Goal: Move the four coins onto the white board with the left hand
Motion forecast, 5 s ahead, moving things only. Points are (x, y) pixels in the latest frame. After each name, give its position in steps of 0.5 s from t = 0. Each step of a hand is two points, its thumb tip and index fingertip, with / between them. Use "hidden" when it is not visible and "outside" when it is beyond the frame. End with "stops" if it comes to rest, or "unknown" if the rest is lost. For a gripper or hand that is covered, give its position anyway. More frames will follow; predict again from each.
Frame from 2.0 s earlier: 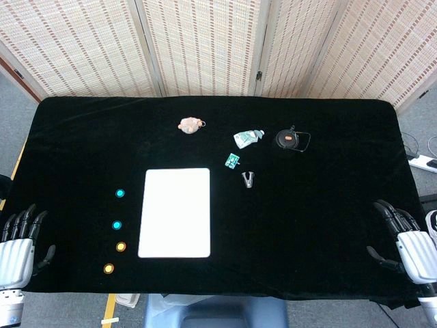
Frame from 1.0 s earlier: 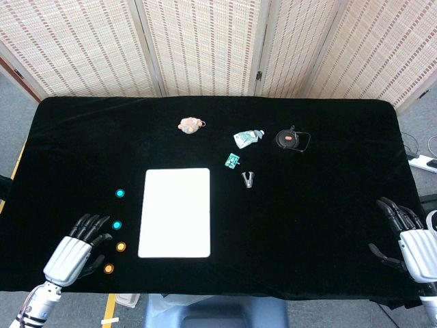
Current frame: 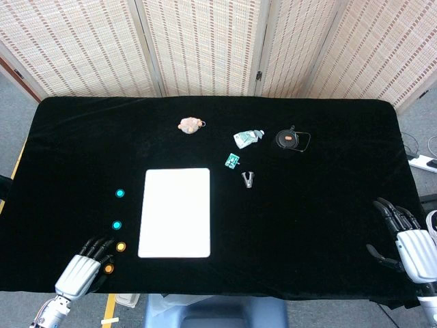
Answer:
yellow coin: (109, 269) (109, 269) (108, 269) (109, 261) (131, 230) (150, 211) (156, 205) stops
left robot hand: (105, 277)/(112, 259) (105, 276)/(112, 260) (106, 275)/(111, 263) (108, 267)/(113, 256) (129, 236)/(135, 224) (148, 217)/(154, 205) (151, 212)/(158, 198) (139, 222)/(147, 205) (122, 241)/(130, 227) (118, 251)/(125, 238) (119, 252)/(124, 240)

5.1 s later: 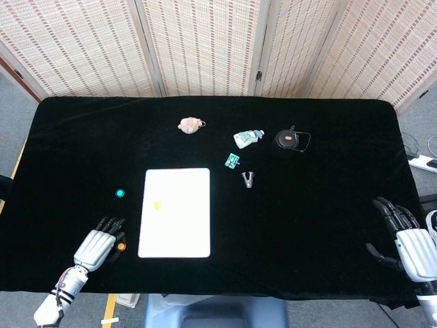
yellow coin: (121, 247) (122, 245) (136, 221) (157, 207) (169, 205) stops
left robot hand: (119, 252)/(124, 241) (119, 251)/(125, 240) (134, 226)/(140, 215) (156, 213)/(162, 202) (167, 210)/(173, 200) (168, 211)/(175, 199) (156, 205)/(163, 190) (136, 201)/(141, 186) (120, 201)/(123, 187) stops

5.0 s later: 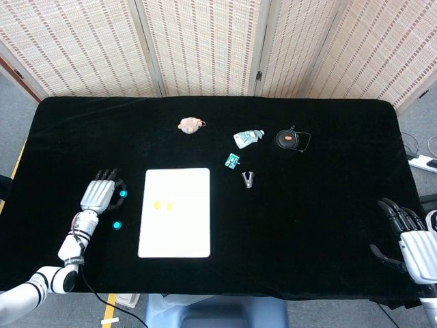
blue coin: (123, 193) (142, 210) (154, 222) (157, 223) (158, 223) (158, 223) (158, 223) (158, 223) (158, 223) (158, 223) hidden
blue coin: (117, 225) (117, 225) hidden hidden (117, 225) (117, 225) (117, 225) (117, 225) (124, 224) (149, 219) (173, 223)
left robot hand: (122, 200)/(125, 188) (140, 215)/(146, 204) (151, 228)/(159, 216) (147, 230)/(154, 217) (128, 231)/(134, 217) (117, 232)/(123, 218) (115, 231)/(120, 219) (116, 230)/(121, 219) (122, 230)/(127, 219) (147, 225)/(152, 214) (170, 229)/(178, 219)

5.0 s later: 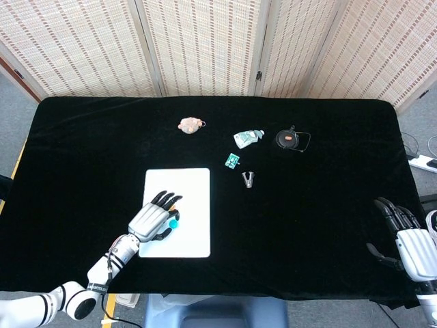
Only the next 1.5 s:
left robot hand: (170, 229)/(178, 219) (170, 230)/(178, 220) (170, 230)/(179, 218) (152, 217)/(161, 197)

